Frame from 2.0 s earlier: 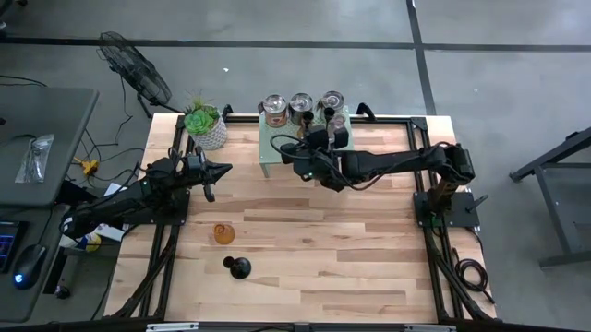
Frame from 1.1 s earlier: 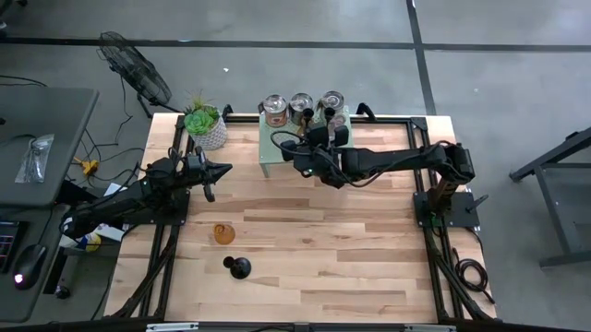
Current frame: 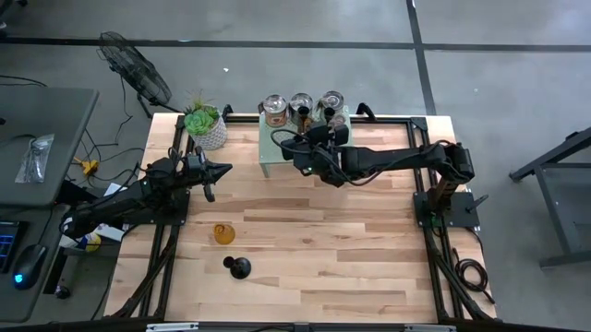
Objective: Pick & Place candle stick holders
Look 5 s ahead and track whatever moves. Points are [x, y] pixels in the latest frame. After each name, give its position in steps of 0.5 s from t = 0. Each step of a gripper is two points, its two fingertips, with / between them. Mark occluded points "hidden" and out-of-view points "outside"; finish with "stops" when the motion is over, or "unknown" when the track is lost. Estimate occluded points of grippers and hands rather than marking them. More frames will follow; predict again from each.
robot's right gripper: [299, 124]/[312, 121] [295, 128]/[310, 124] [295, 133]/[309, 128] [297, 139]/[311, 134] [292, 171]/[303, 161] [295, 176]/[296, 174] [301, 169]/[301, 169] [303, 162]/[303, 162] [304, 158]/[304, 158] [304, 157]/[304, 157] [306, 174]/[306, 174]

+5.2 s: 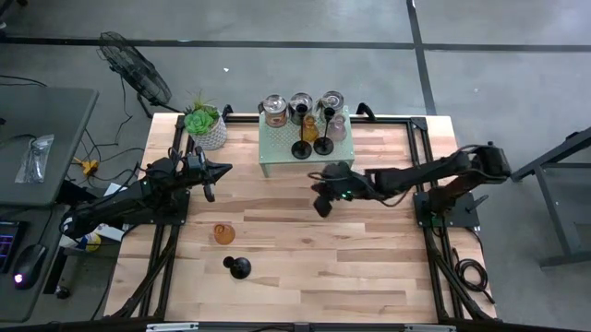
robot's right gripper: [310, 187]/[310, 187] [333, 200]/[333, 200] [353, 205]/[353, 205] [362, 203]/[362, 203] [368, 202]/[368, 202] stops

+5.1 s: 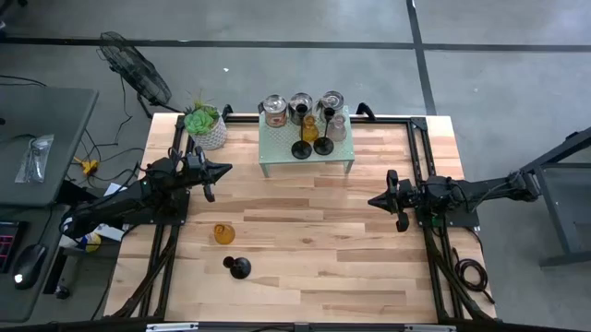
robot's left gripper: [232, 166]/[232, 166] [232, 166]/[232, 166] [232, 172]/[232, 172] [233, 182]/[232, 192] [232, 197]/[231, 208] [227, 195]/[228, 207] [223, 205]/[225, 215] [220, 215]/[223, 226] [218, 225]/[223, 236] [211, 224]/[218, 236] [206, 221]/[214, 232]

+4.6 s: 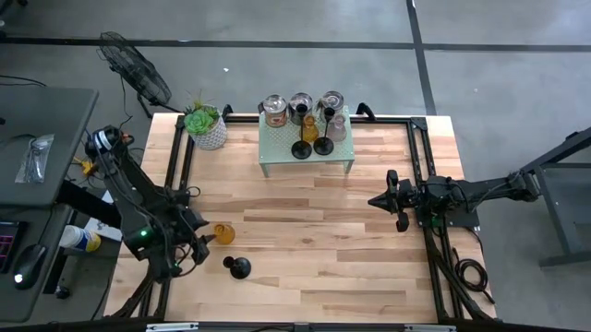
amber glass candle holder: [223, 234] [223, 234] [223, 234] [223, 234] [223, 234] [223, 234] [223, 234] [223, 233] [227, 225] [231, 208] [240, 185]
robot's left gripper: [211, 224]/[217, 235] [204, 222]/[212, 233] [204, 226]/[211, 237] [212, 227]/[221, 245] [219, 220]/[227, 238] [222, 223]/[228, 236] [223, 224]/[227, 234] [224, 225]/[227, 233] [226, 219]/[229, 227] [229, 199]/[234, 206] [233, 172]/[240, 178]

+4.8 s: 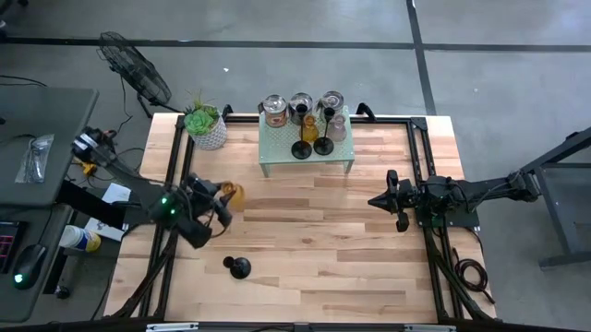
amber glass candle holder: [233, 194] [252, 173] [269, 153] [274, 138] [281, 131] stops
robot's left gripper: [230, 182]/[236, 189] [246, 156]/[253, 162] [269, 140]/[275, 146] [270, 124]/[277, 130] [277, 121]/[285, 126] stops

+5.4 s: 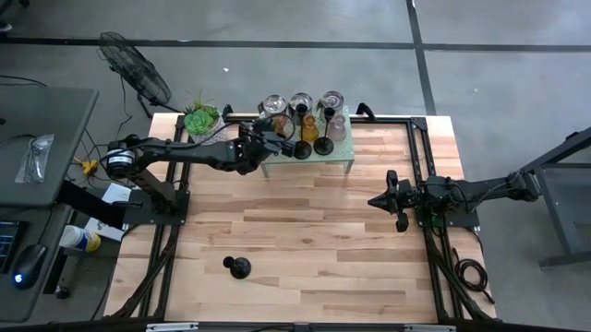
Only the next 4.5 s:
robot's left gripper: [272, 121]/[282, 125] [269, 119]/[282, 123] [275, 119]/[288, 125] [272, 115]/[285, 121] [259, 128]/[273, 140] [232, 173]/[237, 193] [224, 222]/[218, 243] [229, 240]/[221, 261] [241, 255]/[233, 277] [245, 256]/[240, 274]

